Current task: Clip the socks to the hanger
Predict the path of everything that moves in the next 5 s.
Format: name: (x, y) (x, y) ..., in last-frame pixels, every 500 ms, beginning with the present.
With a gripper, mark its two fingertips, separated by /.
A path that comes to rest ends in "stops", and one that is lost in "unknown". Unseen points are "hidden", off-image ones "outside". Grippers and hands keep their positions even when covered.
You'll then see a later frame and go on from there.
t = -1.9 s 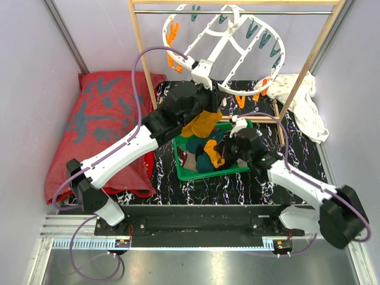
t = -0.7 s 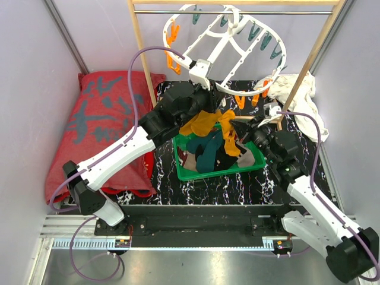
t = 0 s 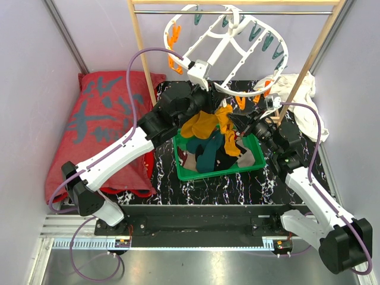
white round clip hanger: (226, 49) (226, 49) (226, 49) (234, 48) (230, 48) (234, 49) stops
mustard yellow sock: (228, 130) (228, 129) (229, 128) (229, 128) (231, 142) stops
robot's left gripper: (222, 93)/(225, 94) (223, 93)/(226, 95) (224, 94)/(227, 95) (220, 93)/(233, 99) (217, 92)/(230, 97) (217, 92)/(230, 97) (217, 92)/(230, 97) (219, 93)/(231, 98) (219, 95)/(233, 102) (223, 100)/(237, 107) (217, 94)/(232, 100)
robot's right gripper: (229, 114)/(229, 114) (230, 112)/(230, 112) (231, 109)/(231, 109) (230, 110)/(234, 107) (240, 111)/(251, 107) (232, 110)/(241, 105) (231, 104)/(239, 99) (229, 104)/(234, 101) (231, 102)/(232, 102) (228, 104)/(229, 104) (221, 107)/(222, 106)

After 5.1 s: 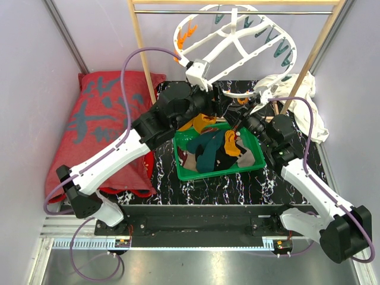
robot's left gripper: (217, 93)/(231, 98) (215, 97)/(228, 100) (216, 97)/(227, 99) (219, 97)/(225, 98) (220, 97)/(225, 98) (221, 97)/(223, 97) stops
robot's right gripper: (220, 107)/(221, 106) (218, 108)/(220, 107) (218, 108)/(219, 107) (218, 107)/(219, 106) (218, 107)/(219, 106) (218, 111)/(228, 107) (229, 137)/(239, 137) (230, 140)/(238, 143) (228, 137)/(233, 139) (228, 138)/(228, 138) (230, 137)/(230, 137)

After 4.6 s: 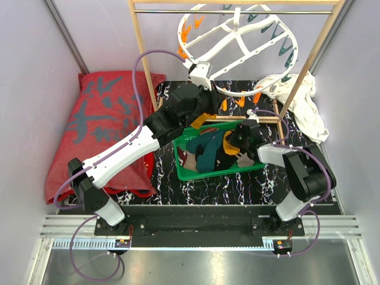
mustard yellow sock: (230, 143) (230, 141) (230, 139) (229, 132) (227, 126) (226, 123) (226, 123) (229, 112) (230, 115) (231, 117) (223, 115)
robot's left gripper: (222, 95)/(223, 95) (222, 95)/(223, 95) (222, 95)/(224, 95) (223, 95)/(224, 95) (224, 95)/(225, 95) (224, 96)/(226, 96) (218, 95)/(233, 98) (213, 90)/(229, 92) (209, 87)/(225, 89) (208, 87)/(224, 89) (206, 83)/(222, 85)
robot's right gripper: (228, 138)/(228, 138) (230, 137)/(230, 137) (231, 132)/(231, 132) (228, 124)/(228, 124) (227, 117)/(227, 117) (227, 115)/(227, 115) (227, 113)/(227, 112) (232, 115)/(242, 110) (249, 111)/(259, 107) (242, 108)/(249, 103) (242, 105)/(244, 104)

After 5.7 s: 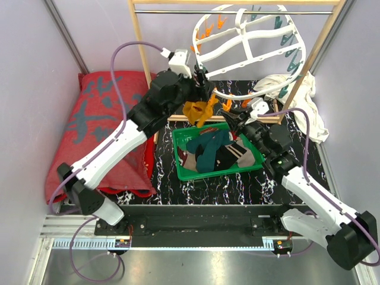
white round clip hanger: (249, 51) (241, 50) (244, 50) (244, 51) (247, 51) (249, 51) (253, 51) stops
mustard yellow sock: (195, 110) (205, 100) hidden hidden hidden (199, 110) (200, 110) (200, 110) hidden hidden hidden
robot's left gripper: (196, 82)/(213, 84) (198, 94)/(213, 98) (211, 103)/(219, 105) (215, 102)/(217, 102) (217, 97)/(217, 97) (219, 98)/(219, 98) (220, 98)/(220, 98) (218, 97)/(223, 98) (216, 97)/(229, 100) (220, 98)/(231, 101) (222, 97)/(229, 99)
robot's right gripper: (224, 110)/(226, 108) (216, 109)/(219, 107) (216, 108)/(219, 107) (214, 112)/(222, 109) (224, 113)/(235, 108) (219, 114)/(227, 108) (219, 109)/(225, 104) (221, 107)/(222, 107) stops

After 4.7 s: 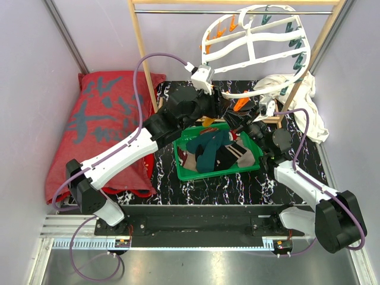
teal reindeer sock: (211, 151) (211, 151) (211, 151) (211, 151) (211, 151) (211, 151) (211, 151) (214, 160) (216, 164) stops
black sock with beige stripes: (229, 157) (229, 157) (229, 157) (229, 157) (229, 157) (229, 157) (229, 157) (220, 156) (217, 154) stops
robot's left gripper: (221, 98)/(230, 101) (222, 97)/(228, 99) (221, 97)/(226, 98) (219, 96)/(224, 98) stops
robot's right gripper: (221, 107)/(222, 107) (222, 107)/(222, 107) (228, 124)/(240, 121) (231, 149)/(244, 152) (225, 131)/(234, 137) (224, 130)/(228, 133) (225, 132)/(225, 132) (225, 143)/(225, 143) (231, 155)/(238, 157) (229, 150)/(237, 153) (229, 159)/(231, 160)

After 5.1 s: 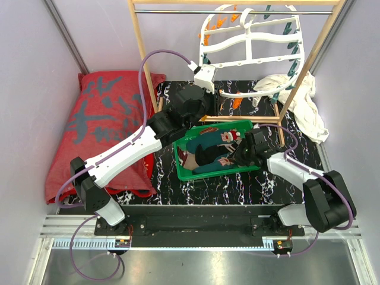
teal reindeer sock: (216, 164) (217, 154) (216, 148) (217, 160) (217, 161) (218, 162) (219, 153) (221, 143) (218, 132) stops
black sock with beige stripes: (217, 154) (222, 158) (222, 160) (219, 158) (218, 157) (218, 156) (220, 157) stops
robot's right gripper: (229, 158)/(230, 159) (232, 142)/(232, 142) (229, 133)/(229, 133) (230, 153)/(238, 153) (230, 150)/(237, 153) (235, 154)/(235, 154) (237, 139)/(237, 139) (232, 126)/(232, 126) (227, 112)/(227, 112) (227, 112)/(227, 112) (230, 110)/(230, 110)

